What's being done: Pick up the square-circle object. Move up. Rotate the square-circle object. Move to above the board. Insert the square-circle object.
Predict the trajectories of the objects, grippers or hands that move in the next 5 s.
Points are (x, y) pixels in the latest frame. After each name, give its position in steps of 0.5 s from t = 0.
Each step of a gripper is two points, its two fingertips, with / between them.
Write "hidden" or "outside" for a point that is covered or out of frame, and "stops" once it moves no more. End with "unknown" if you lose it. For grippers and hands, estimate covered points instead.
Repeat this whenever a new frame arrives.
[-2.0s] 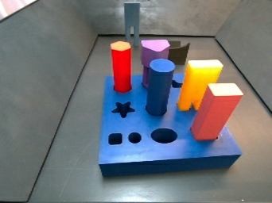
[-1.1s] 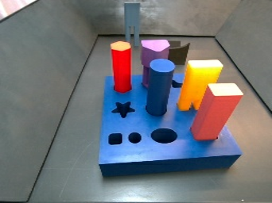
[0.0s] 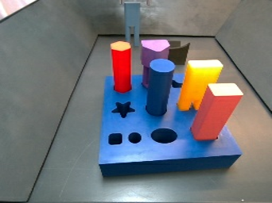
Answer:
grey-blue two-legged square-circle peg: (132, 23) (132, 23) (132, 23) (132, 23) (132, 23) (131, 23) (130, 20) (129, 16) (128, 12) (122, 3) (119, 0)
gripper: (147, 5)/(123, 5) (144, 9)/(121, 9) (144, 16)/(121, 16) (144, 16)/(121, 16) (144, 16)/(121, 16) (138, 17)/(127, 17) (136, 17)/(125, 17) (135, 17)/(124, 16) (135, 1)/(124, 1) outside outside

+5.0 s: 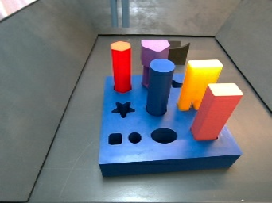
grey-blue two-legged square-circle peg: (119, 0) (120, 0) (121, 0) (121, 0) (121, 0) (120, 0) (120, 0) (119, 0) (119, 0) (118, 4) (118, 12)

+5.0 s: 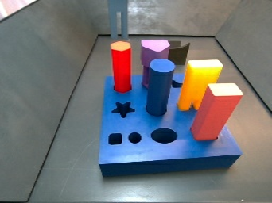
grey-blue two-legged square-circle peg: (118, 12) (119, 28) (119, 35) stops
gripper: outside (114, 21)/(127, 21) (108, 26)/(135, 26) (106, 5)/(135, 4) (105, 3)/(134, 1) (106, 4)/outside (110, 5)/outside (115, 6)/outside (120, 6)/outside (125, 6)/outside (129, 5)/outside

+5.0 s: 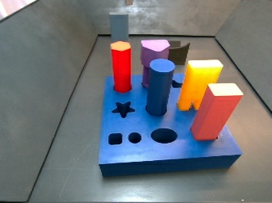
grey-blue two-legged square-circle peg: (119, 36) (119, 36) (119, 36) (119, 36) (119, 36) (114, 29) (108, 8) (111, 5) (114, 3) (117, 0) (119, 0)
gripper: (129, 5)/outside (133, 4)/(107, 1) (134, 3)/(105, 2) (133, 9)/(104, 8) (133, 29)/(106, 28) (122, 22)/(109, 21) outside outside outside outside outside

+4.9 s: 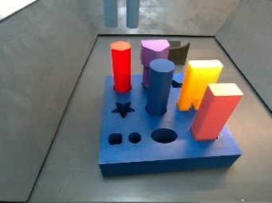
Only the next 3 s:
grey-blue two-legged square-circle peg: (120, 0) (114, 1) (130, 38) (130, 73) (125, 87) (121, 98) (121, 111)
gripper: outside outside (150, 24)/(117, 26) (147, 66)/(118, 68) (141, 86)/(113, 87) (140, 89)/(112, 91) (135, 103)/(109, 103)

